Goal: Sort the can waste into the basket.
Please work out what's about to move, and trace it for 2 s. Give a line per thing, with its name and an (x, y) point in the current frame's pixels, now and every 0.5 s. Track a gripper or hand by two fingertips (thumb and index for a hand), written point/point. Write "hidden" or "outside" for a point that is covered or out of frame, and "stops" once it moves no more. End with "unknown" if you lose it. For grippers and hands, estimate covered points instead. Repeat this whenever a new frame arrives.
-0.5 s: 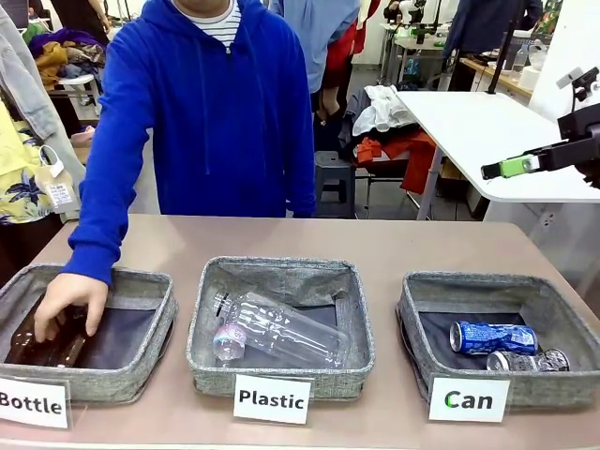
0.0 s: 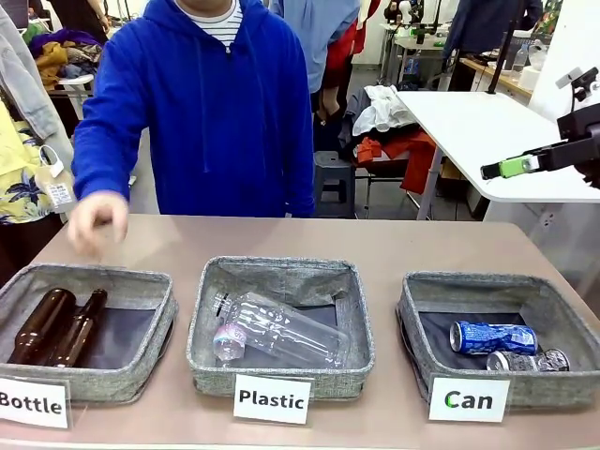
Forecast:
human hand: (119, 241)/(95, 253) (167, 155)/(167, 162) outside outside outside
robot's left gripper: outside (27, 182)/(41, 214) (80, 224)/(88, 253) (62, 210)/(73, 239) (64, 211)/(74, 240)

